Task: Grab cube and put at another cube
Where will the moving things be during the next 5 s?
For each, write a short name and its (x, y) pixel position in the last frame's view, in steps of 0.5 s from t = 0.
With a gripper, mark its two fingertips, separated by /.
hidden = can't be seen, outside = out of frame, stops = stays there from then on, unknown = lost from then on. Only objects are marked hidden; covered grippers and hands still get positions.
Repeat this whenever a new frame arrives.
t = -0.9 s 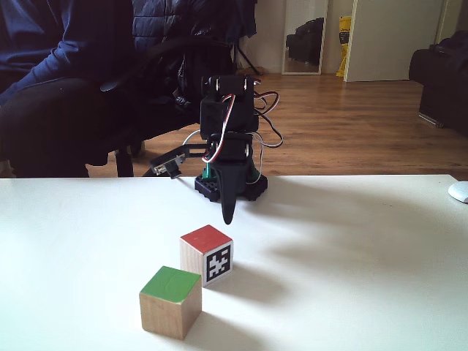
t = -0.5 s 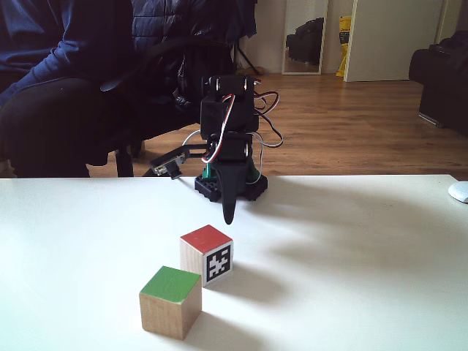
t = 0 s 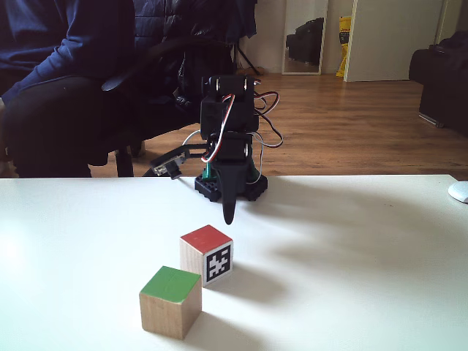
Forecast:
wooden cube with green top: (171, 302) (171, 302) (171, 302) (171, 302) (171, 302) (171, 303) (165, 301) (172, 245) (189, 203) (198, 200) (204, 203)
gripper: (229, 224)/(229, 224) (238, 208)/(239, 206) (232, 196)/(224, 196) (206, 230)/(186, 243) (191, 266)/(165, 290) (186, 293)/(158, 324) (182, 298)/(158, 322) (179, 253)/(154, 267) (203, 198)/(184, 204) (210, 203)/(194, 216) (213, 201)/(198, 216)

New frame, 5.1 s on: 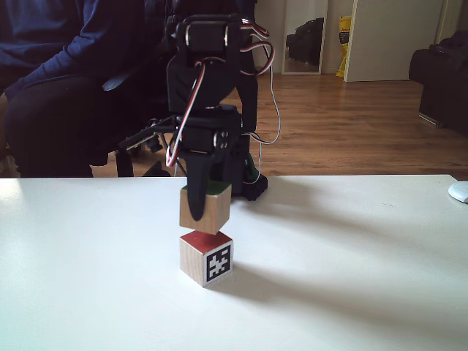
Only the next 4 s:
wooden cube with green top: (205, 205) (205, 217) stops
gripper: (215, 204)/(200, 220) (215, 217)/(199, 236) (215, 220)/(198, 240) (217, 211)/(193, 241) (218, 165)/(193, 182) (225, 110)/(217, 60) (232, 198)/(234, 186) (233, 224)/(233, 224) (234, 224)/(234, 224)

